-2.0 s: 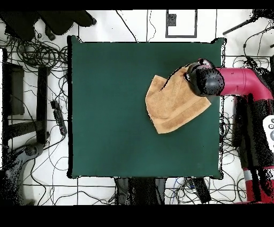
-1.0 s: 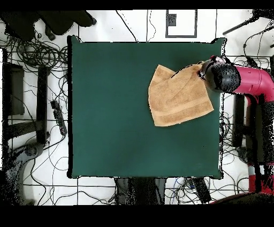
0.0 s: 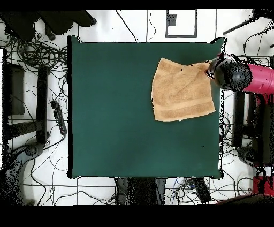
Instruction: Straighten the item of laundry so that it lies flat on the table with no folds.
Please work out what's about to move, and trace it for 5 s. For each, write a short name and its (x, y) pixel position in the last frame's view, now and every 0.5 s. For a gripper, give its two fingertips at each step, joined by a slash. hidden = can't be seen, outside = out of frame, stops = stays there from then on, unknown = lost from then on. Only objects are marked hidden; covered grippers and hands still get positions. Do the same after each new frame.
orange towel: (184, 91) (191, 85) (196, 83) stops
gripper: (215, 62)/(215, 62) (230, 63)/(230, 63) (240, 64)/(240, 64) (237, 67)/(244, 60) (242, 63)/(249, 54) (241, 62)/(249, 53) (233, 65)/(240, 55) (227, 69)/(234, 59) (218, 74)/(225, 64) (208, 76)/(214, 67) (199, 77)/(206, 68)

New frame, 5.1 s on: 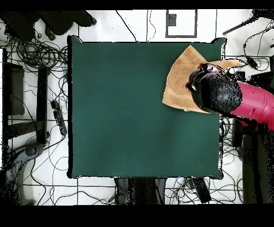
gripper: (198, 77)/(205, 68) (197, 74)/(197, 74) (198, 73)/(198, 73) (199, 75)/(199, 75) (194, 84)/(194, 84) (182, 89)/(182, 89) (177, 90)/(177, 90) (173, 91)/(173, 91) (168, 94)/(168, 94) (167, 94)/(167, 94) (171, 94)/(171, 94)

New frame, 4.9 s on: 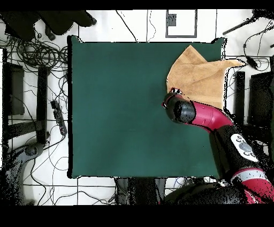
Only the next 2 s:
gripper: (170, 94)/(170, 94) (175, 92)/(175, 92) (177, 90)/(177, 90) (178, 90)/(178, 90) (180, 100)/(180, 100)

